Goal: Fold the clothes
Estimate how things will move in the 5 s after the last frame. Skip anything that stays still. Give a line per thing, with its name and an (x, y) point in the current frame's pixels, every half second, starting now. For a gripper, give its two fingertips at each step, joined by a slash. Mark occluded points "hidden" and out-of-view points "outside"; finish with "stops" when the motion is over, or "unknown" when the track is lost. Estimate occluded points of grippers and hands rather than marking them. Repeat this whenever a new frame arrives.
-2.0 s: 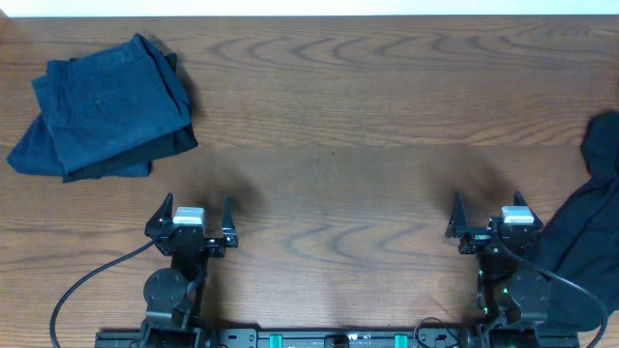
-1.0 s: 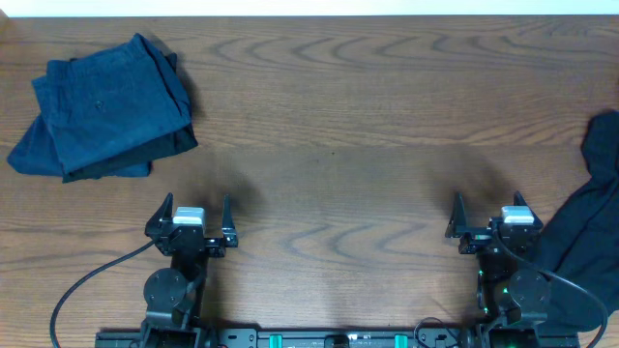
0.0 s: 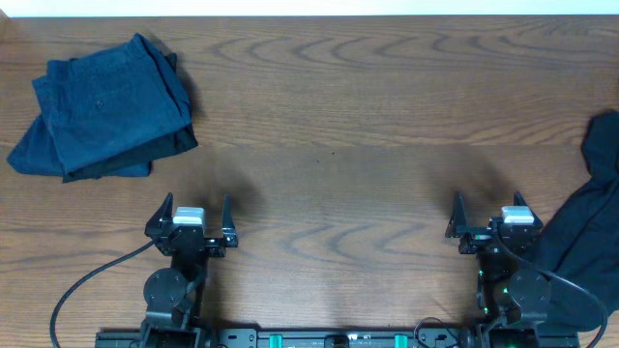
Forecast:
black shirt: (586, 237) (586, 237) (586, 237) (583, 238) (578, 240) (574, 242) (576, 235) (575, 203) (546, 172) (543, 175) (540, 177)
robot's right gripper: (459, 193)/(514, 193) (459, 192)/(512, 194) (460, 196)/(509, 204) (468, 183)/(519, 197) (524, 199)/(569, 234) (560, 245)/(585, 283) (565, 267)/(565, 267) (617, 183)/(617, 183) (537, 97)/(537, 97) (523, 92)/(523, 92) outside

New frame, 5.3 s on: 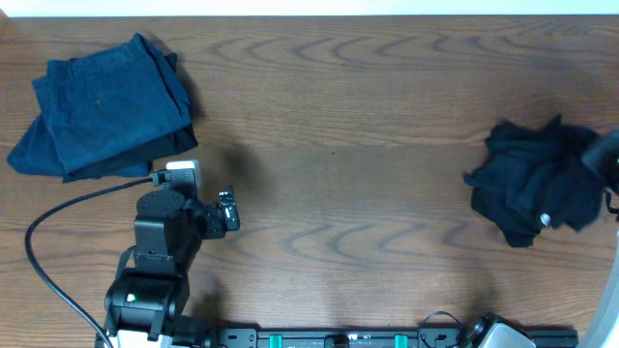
black shirt: (538, 178) (487, 170) (429, 173) (418, 174) (418, 174) (413, 166) (377, 142) (340, 138) (332, 137) (340, 130) (364, 116)
robot's left gripper: (178, 188)/(229, 184) (186, 183)/(234, 177) (200, 185)/(247, 182) (258, 193)/(301, 197) (291, 198)/(322, 196) (336, 179)/(336, 179) (314, 57)/(315, 57) (304, 30)/(305, 31) (300, 29)/(301, 29) (299, 35)/(300, 36) (227, 37)/(229, 37)
robot's right gripper: (597, 139)/(597, 139) (424, 114)/(434, 111) (502, 140)/(543, 158) (518, 160)/(559, 181) (517, 161)/(559, 183) (517, 163)/(559, 184) (483, 164)/(523, 176) (431, 165)/(469, 161) (386, 157)/(421, 155) (385, 154)/(385, 154) (549, 80)/(549, 80)

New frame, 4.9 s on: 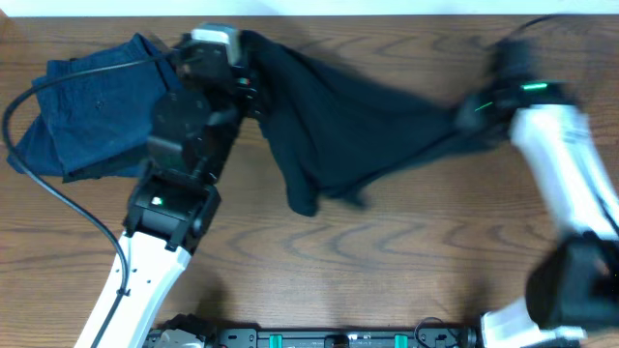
black shirt: (350, 124) (420, 85) (403, 97) (395, 105) (412, 120) (414, 118) (410, 115) (410, 115) (410, 115) (410, 114) (370, 104)
robot's left gripper: (242, 38)/(243, 39) (241, 45)/(243, 45) (219, 42)/(221, 42) (176, 45)/(178, 45) (232, 26)/(252, 24) (252, 94)/(301, 98) (312, 158)/(357, 165) (353, 174)/(396, 177) (370, 179)/(396, 178) (394, 142)/(395, 142) (202, 2)/(203, 1)
robot's right gripper: (484, 114)/(484, 114) outside outside outside (603, 71)/(613, 78) (591, 105)/(617, 120) (583, 112)/(610, 127) (582, 114)/(608, 129) (581, 115)/(607, 130) (579, 116)/(605, 130) (516, 113)/(540, 120)

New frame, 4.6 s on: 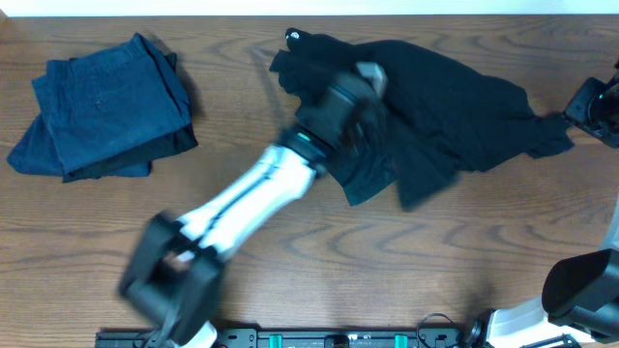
black shirt: (410, 114) (360, 102) (335, 114) (336, 115) (338, 115) (367, 128) (391, 163) (362, 186) stops
crumpled navy garment: hidden hidden hidden hidden hidden hidden (590, 153) (580, 199) (578, 196) (576, 194) (581, 208)
robot's left gripper: (381, 102)/(382, 102) (200, 24)/(201, 23) (206, 99)/(207, 98) (204, 121)/(205, 120) (212, 121)/(213, 121) stops
robot's right gripper: (575, 115)/(600, 130) (490, 114)/(514, 118) (466, 131)/(491, 136) (474, 117)/(507, 133) (471, 107)/(497, 119) (536, 115)/(536, 115) outside outside (604, 139)/(614, 145) (550, 172)/(558, 175) (593, 218)/(600, 224)

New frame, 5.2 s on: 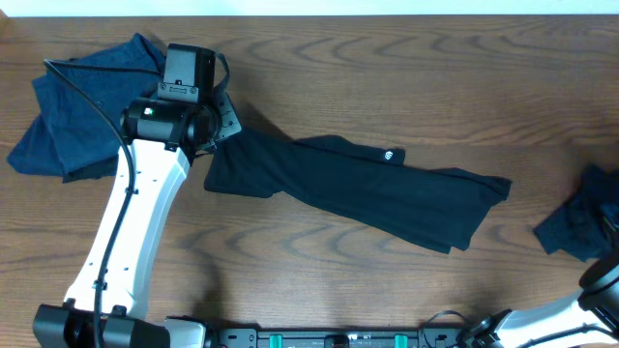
black shirt: (362, 186) (362, 186) (362, 186) (361, 182) (359, 178) (358, 174) (357, 173) (366, 156) (390, 119) (395, 112) (395, 112)
robot's left gripper: (215, 122)/(216, 121) (214, 126)/(215, 126) (213, 135)/(214, 135) (214, 105)/(215, 105) (222, 103)/(223, 102) (223, 82)/(224, 81) (223, 88)/(224, 87) (224, 80)/(225, 79) (212, 98)/(249, 87) (216, 98)/(254, 90) (235, 111)/(262, 107)
robot's right gripper: outside (606, 195)/(610, 202) (524, 152)/(536, 158) (465, 184)/(484, 190) (477, 171)/(477, 171) (492, 121)/(501, 125) (465, 190)/(487, 199) (494, 144)/(494, 144) (506, 112)/(532, 125) (477, 167)/(502, 177) (474, 174)/(499, 183)

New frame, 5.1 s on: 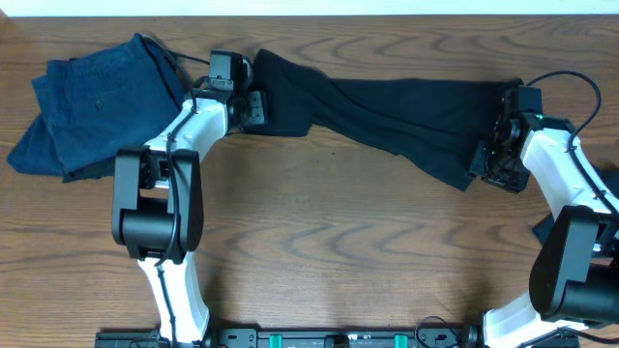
black shirt: (395, 112) (389, 119) (375, 133) (368, 139) (368, 138) (364, 140) (362, 140) (358, 138) (351, 138) (354, 138) (360, 138)
robot's left gripper: (243, 113)/(262, 110) (246, 137)/(246, 137) (212, 158)/(213, 158) (205, 158)/(206, 158) (205, 158)/(206, 158) (205, 158)/(206, 158) (204, 155)/(205, 155) (204, 147)/(205, 147) (208, 124)/(209, 124) (213, 116)/(214, 116) (196, 163)/(197, 162)
robot's right gripper: (474, 174)/(499, 183) (480, 178)/(507, 188) (474, 174)/(504, 181) (442, 189)/(472, 193) (439, 185)/(465, 190) (455, 194)/(455, 194) (499, 137)/(499, 137) (474, 171)/(474, 171) (461, 124)/(461, 124) (454, 141)/(454, 141) (502, 184)/(502, 184)

